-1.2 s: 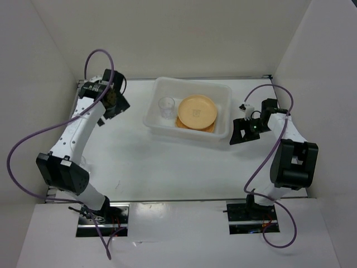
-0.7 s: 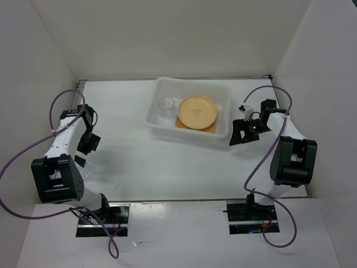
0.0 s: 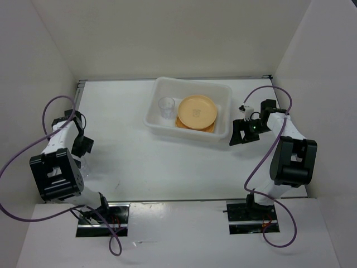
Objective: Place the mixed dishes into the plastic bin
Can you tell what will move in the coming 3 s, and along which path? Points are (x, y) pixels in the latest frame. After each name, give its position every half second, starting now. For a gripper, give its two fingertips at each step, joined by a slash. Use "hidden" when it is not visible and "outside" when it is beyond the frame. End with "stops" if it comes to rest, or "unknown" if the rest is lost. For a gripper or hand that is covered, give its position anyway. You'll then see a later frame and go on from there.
clear plastic cup: (83, 168) (80, 153) (101, 123) (138, 100) (160, 114) stops
robot's left gripper: (79, 167)/(87, 153) (83, 151)/(83, 151) (92, 96)/(92, 96) (152, 99)/(152, 99) (168, 114)/(168, 114) (168, 113)/(169, 113) (165, 107)/(169, 108)

